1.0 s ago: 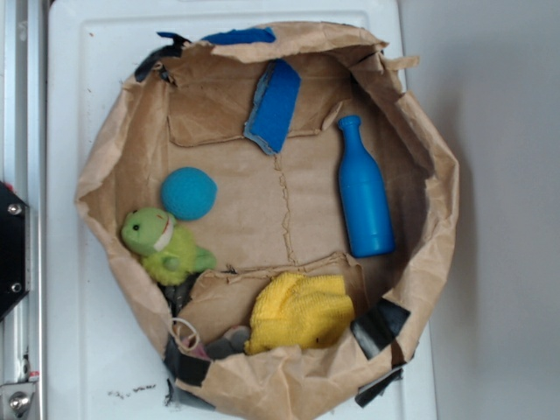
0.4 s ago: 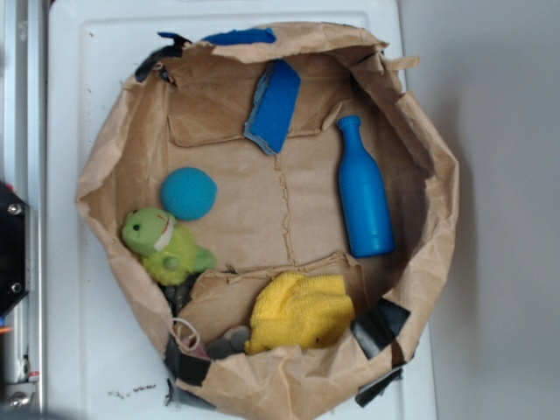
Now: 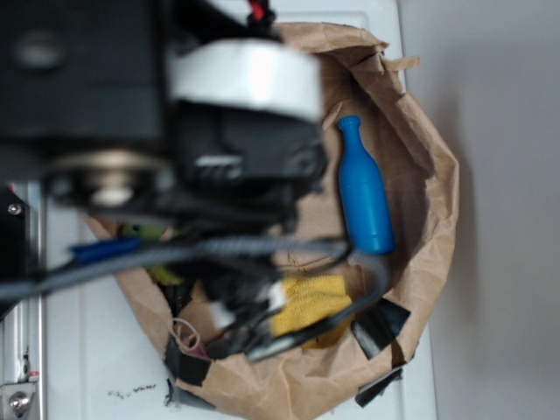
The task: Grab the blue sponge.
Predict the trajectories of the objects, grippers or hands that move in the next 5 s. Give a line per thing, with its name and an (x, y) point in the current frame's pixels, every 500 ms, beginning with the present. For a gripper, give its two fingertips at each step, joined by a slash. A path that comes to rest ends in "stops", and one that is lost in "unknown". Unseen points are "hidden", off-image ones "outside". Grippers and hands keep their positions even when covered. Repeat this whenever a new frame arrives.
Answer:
robot's right gripper: (180, 161)/(216, 272) (273, 146)/(344, 227) (273, 144)/(344, 225) (221, 125)/(300, 183) (223, 135)/(300, 187) (253, 140)/(326, 182) (231, 127)/(304, 169) (209, 113)/(281, 151) (212, 106)/(283, 140) (200, 90)/(269, 125) (215, 95)/(285, 124)

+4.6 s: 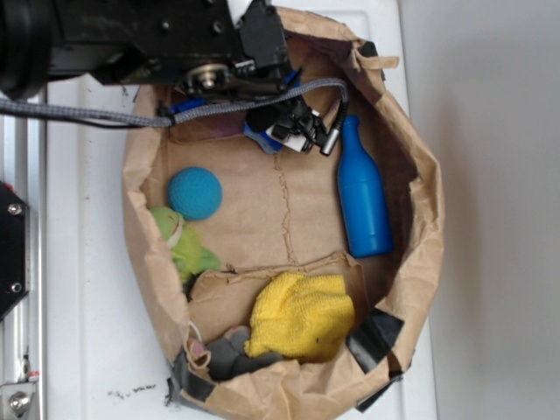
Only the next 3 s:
blue sponge: (272, 106) hidden hidden hidden hidden hidden (228, 192)
robot's right gripper: (202, 89)/(271, 124) (221, 97)/(289, 126) (238, 104)/(304, 131) (244, 117)/(291, 137) (239, 123)/(282, 156) (198, 149)/(225, 211) (213, 177)/(231, 248)

